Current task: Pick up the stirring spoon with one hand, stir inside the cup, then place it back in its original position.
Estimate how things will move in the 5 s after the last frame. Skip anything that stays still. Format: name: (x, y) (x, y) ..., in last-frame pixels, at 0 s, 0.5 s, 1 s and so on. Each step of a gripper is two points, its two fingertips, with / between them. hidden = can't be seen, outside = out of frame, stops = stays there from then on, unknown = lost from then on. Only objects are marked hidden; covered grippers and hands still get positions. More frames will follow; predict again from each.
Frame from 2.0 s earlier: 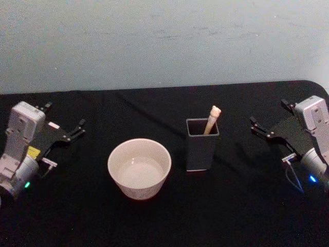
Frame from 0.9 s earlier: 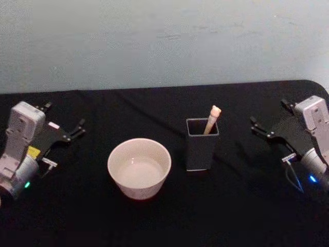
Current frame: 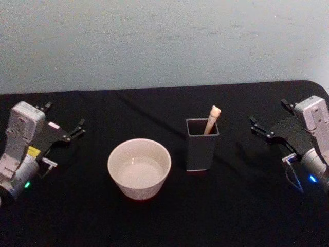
metal spoon with cream handle: (207, 133) (207, 133) (207, 133) (207, 133) (207, 133) (207, 133) (207, 133) (207, 133) (207, 131) (207, 118) (205, 103)
robot's right gripper: (254, 119)/(284, 103) (254, 119)/(284, 103) (241, 120)/(268, 103) (221, 130)/(243, 114) (206, 121)/(227, 106) (200, 120)/(221, 104) (202, 118)/(219, 105) (208, 114)/(215, 109) (210, 113)/(215, 109) (212, 94)/(217, 90) (218, 78)/(224, 73)

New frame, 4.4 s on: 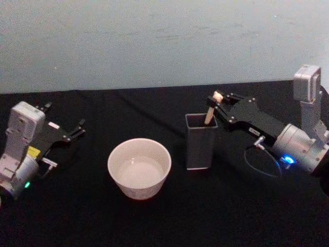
metal spoon with cream handle: (208, 120) (206, 106) (203, 92) (189, 98) (168, 118) (146, 137) (142, 141) (144, 144) (154, 146) (148, 159) (139, 154)
robot's right gripper: (212, 98)/(217, 94) (217, 82)/(222, 77) (219, 65)/(225, 60) (188, 70)/(193, 64) (159, 103)/(163, 96) (144, 121)/(148, 113) (138, 126)/(141, 119) (138, 127)/(142, 120) (151, 131)/(155, 124) (143, 148)/(146, 140) (137, 132)/(141, 125)

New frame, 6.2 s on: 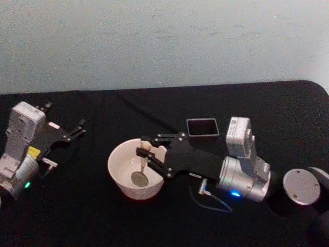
metal spoon with cream handle: (142, 165) (139, 149) (148, 145) (152, 160) (137, 160) (143, 143) (151, 148) (146, 158) (137, 156) (143, 145) (152, 123)
robot's right gripper: (139, 149)/(143, 141) (136, 132)/(140, 125) (145, 128)/(149, 121) (149, 143)/(153, 136) (133, 143)/(137, 135) (140, 126)/(145, 119) (150, 129)/(154, 122) (143, 149)/(147, 141) (132, 135)/(136, 127) (140, 125)/(144, 119) (144, 115)/(148, 108)

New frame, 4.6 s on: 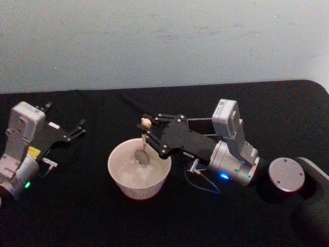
metal spoon with cream handle: (144, 143) (154, 118) (172, 96) (200, 88) (213, 96) (213, 104) (208, 115) (204, 126) (202, 134) stops
robot's right gripper: (140, 125)/(145, 119) (147, 107)/(152, 100) (177, 73)/(182, 66) (208, 68)/(213, 61) (219, 77)/(225, 70) (216, 85)/(221, 78) (210, 95)/(214, 89) (204, 108)/(208, 102) (201, 116)/(205, 111) (200, 119)/(205, 114) (197, 121)/(206, 110)

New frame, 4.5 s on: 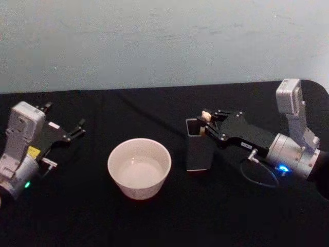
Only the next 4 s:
metal spoon with cream handle: (202, 136) (204, 135) (206, 134) stops
robot's right gripper: (200, 119)/(205, 114) (197, 121)/(206, 110) (193, 127)/(211, 105) (203, 97)/(226, 75) (236, 83)/(264, 73) (224, 116)/(250, 105) stops

